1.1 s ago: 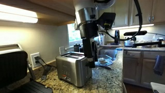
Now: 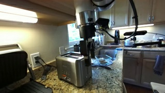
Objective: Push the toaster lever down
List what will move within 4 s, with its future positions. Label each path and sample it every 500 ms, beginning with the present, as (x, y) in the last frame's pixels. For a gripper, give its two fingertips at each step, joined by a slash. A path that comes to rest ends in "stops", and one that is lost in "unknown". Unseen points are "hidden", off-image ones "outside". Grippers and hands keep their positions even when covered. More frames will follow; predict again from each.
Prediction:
black toaster lever: (88, 65) (88, 65) (88, 65) (88, 65) (88, 67) (88, 70) (88, 72) stops
black robot gripper: (88, 65)/(93, 58) (86, 58)/(93, 53) (89, 57)/(92, 55) (88, 62)/(91, 61) (87, 67)/(90, 66) (88, 70)/(90, 69) (88, 71)/(90, 70) (89, 68)/(91, 67) (90, 59)/(93, 57)

